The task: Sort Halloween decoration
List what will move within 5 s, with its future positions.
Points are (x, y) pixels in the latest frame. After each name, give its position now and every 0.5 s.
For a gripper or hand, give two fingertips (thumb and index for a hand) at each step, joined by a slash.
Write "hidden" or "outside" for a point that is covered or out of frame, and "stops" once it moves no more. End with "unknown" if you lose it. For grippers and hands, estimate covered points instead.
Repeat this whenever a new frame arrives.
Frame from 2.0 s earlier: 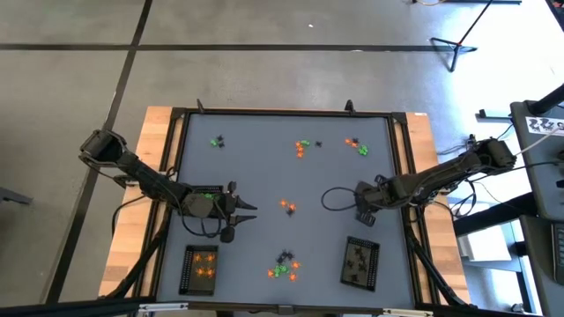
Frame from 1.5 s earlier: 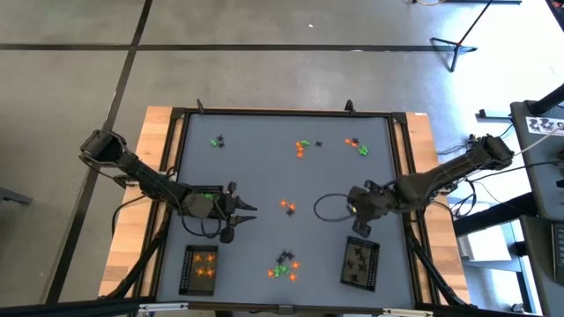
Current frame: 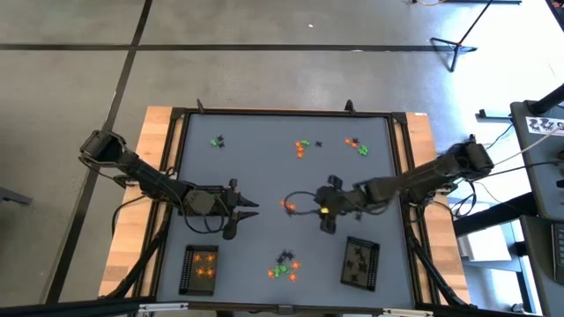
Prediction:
orange toy spider: (292, 206) (292, 206) (292, 207) (288, 206) (278, 202) (276, 201) (265, 205) (251, 210) hidden (210, 259) (205, 264)
robot's left gripper: (259, 207)/(259, 214) (258, 207)/(258, 214) (258, 207)/(258, 214) (257, 207)/(257, 214) (259, 198)/(261, 203) (272, 198)/(273, 204) (280, 196)/(282, 201) (273, 201)/(273, 201) (226, 236)/(226, 236) (206, 263)/(206, 268) (222, 244)/(222, 252)
robot's right gripper: (311, 212)/(314, 201) (294, 213)/(295, 203) (294, 210)/(294, 209) (292, 206)/(292, 206) (280, 199)/(280, 199) (279, 197)/(279, 197) (280, 199)/(280, 199) (281, 208)/(281, 204) (281, 207)/(282, 197) (280, 207)/(281, 197) (287, 239)/(284, 229)

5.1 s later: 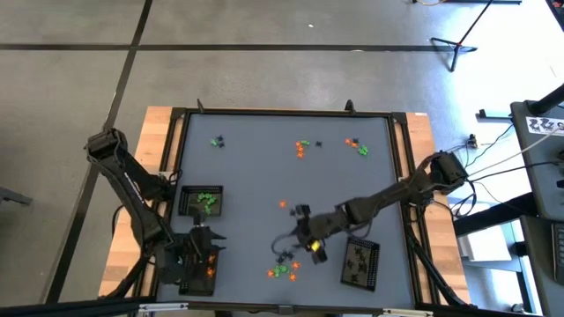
orange toy spider: (295, 264) (295, 264) (295, 264) (296, 259) (298, 251) (291, 227) (281, 207) (278, 201) (277, 200) (264, 207) (225, 237)
robot's left gripper: (226, 240)/(226, 248) (251, 243)/(249, 249) (256, 233)/(254, 239) (256, 230)/(255, 236) (256, 230)/(255, 236) (260, 211)/(261, 217) (266, 197)/(268, 206) (280, 198)/(282, 206) (281, 201)/(282, 203) (269, 206)/(269, 206) (221, 246)/(221, 246)
robot's right gripper: (293, 248)/(290, 238) (304, 268)/(301, 258) (301, 271)/(299, 261) (299, 267)/(298, 262) (302, 257)/(302, 257) (295, 222)/(295, 222) (284, 204)/(284, 204) (280, 201)/(280, 201) (281, 200)/(281, 200) (281, 206)/(283, 194) (281, 207)/(284, 193)

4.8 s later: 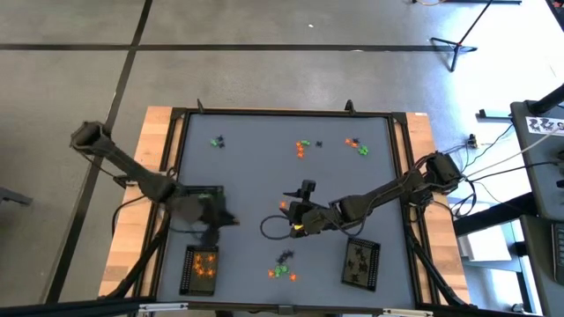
orange toy spider: (237, 223) (208, 258) (204, 262) stops
orange toy spider: (283, 203) (283, 203) (283, 203) (283, 203) (283, 203) hidden (283, 203) (281, 205) (271, 210) (268, 213) (267, 214)
robot's left gripper: (239, 223)/(239, 223) (209, 260)/(209, 260) (210, 254)/(211, 261) (235, 243)/(234, 250) (255, 218)/(254, 224) (259, 206)/(259, 211) (258, 208)/(258, 214) (257, 209)/(257, 215) (260, 210)/(260, 219) (269, 207)/(269, 218) (269, 215)/(269, 216)
robot's right gripper: (280, 207)/(284, 193) (281, 207)/(285, 193) (281, 209)/(284, 194) (283, 247)/(281, 231) (290, 264)/(287, 249) (281, 222)/(283, 208) (282, 210)/(284, 201) (284, 207)/(284, 206) (271, 213)/(271, 213) stops

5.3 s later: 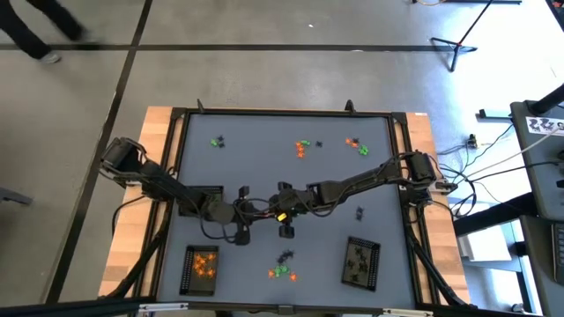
orange toy spider: (204, 265) (204, 265) hidden hidden hidden (210, 275) (210, 268) stops
orange toy spider: (202, 261) hidden hidden hidden hidden hidden (216, 263) stops
orange toy spider: (265, 215) hidden (211, 256) hidden hidden hidden (208, 263) stops
black mesh basket: (199, 270) (199, 270) (199, 270) (203, 270) (206, 271) (208, 273) (211, 269) stops
hand on the left: outside outside (141, 15)/(137, 20) (228, 4)/(224, 8) (299, 7)/(296, 12) (360, 14)/(358, 20) outside outside (248, 6)/(246, 11) outside outside
hand on the right: outside outside outside outside outside outside (418, 24)/(420, 29) (363, 31)/(366, 35) (310, 41)/(314, 45) (238, 81)/(242, 85) (161, 95)/(167, 100)
robot's left gripper: (268, 217)/(268, 217) (234, 227)/(234, 227) (204, 269)/(204, 269) (219, 263)/(219, 271) (220, 253)/(221, 261) (210, 252)/(212, 260) (208, 244)/(210, 251) (198, 253)/(199, 260) (188, 259)/(190, 267) (193, 257)/(195, 264) (210, 249)/(211, 257)
robot's right gripper: (269, 217)/(269, 213) (278, 229)/(279, 221) (284, 253)/(284, 245) (276, 254)/(276, 246) stops

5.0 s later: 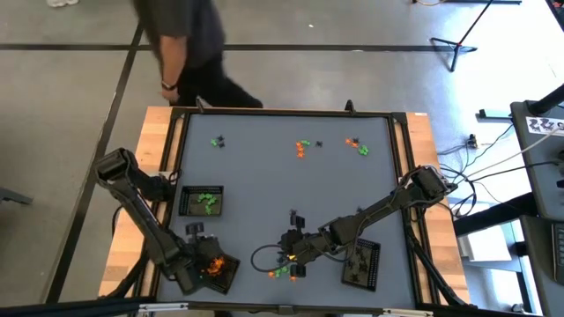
black mesh basket: (212, 269) (212, 267) (211, 265) (209, 259) stops
hand on the right: (161, 95)/(167, 100) (119, 136)/(125, 140) (76, 176)/(83, 180) (26, 221)/(31, 227) outside outside outside outside outside outside outside
robot's left gripper: (210, 249)/(211, 257) (210, 250)/(210, 258) (204, 250)/(205, 257) (201, 249)/(201, 254) (198, 247)/(199, 252) (204, 252)/(205, 258) (214, 259)/(214, 266) (228, 269)/(228, 275) (245, 267)/(243, 275) (254, 257)/(252, 264) (253, 258)/(251, 265)
robot's right gripper: (278, 252)/(278, 244) (278, 252)/(278, 244) (278, 252)/(278, 244) (278, 252)/(278, 244) (277, 250)/(278, 242) (277, 250)/(278, 242) (277, 250)/(278, 242) (285, 267)/(284, 259) (292, 278)/(291, 270) (289, 276)/(289, 268) (287, 271)/(287, 264)

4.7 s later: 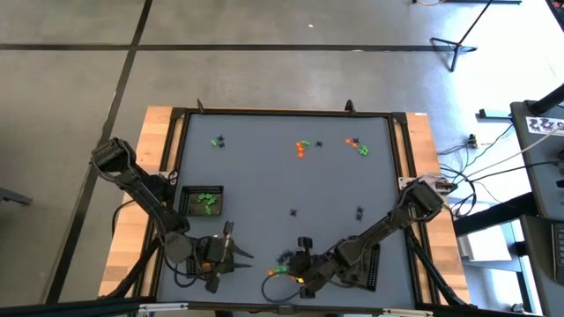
green toy spider: (283, 269) (283, 267) (282, 264) (277, 252) (264, 242) (259, 250) (257, 247) (256, 247) (255, 246) (249, 239) (222, 215)
robot's left gripper: (253, 259)/(251, 266) (253, 258)/(251, 265) (253, 258)/(251, 265) (250, 257)/(249, 264) (253, 247)/(252, 254) (253, 244)/(253, 250) (255, 245)/(254, 251) (257, 243)/(256, 249) (256, 246)/(256, 246) (246, 240)/(246, 240) (221, 216)/(221, 216)
robot's right gripper: (287, 273)/(288, 265) (287, 268)/(287, 260) (287, 264)/(287, 262) (283, 255)/(283, 254) (268, 245)/(268, 243) (264, 250)/(264, 249) (260, 247)/(260, 246) (259, 247)/(259, 245) (260, 246)/(260, 245) (263, 251)/(263, 243) (264, 252)/(264, 241)

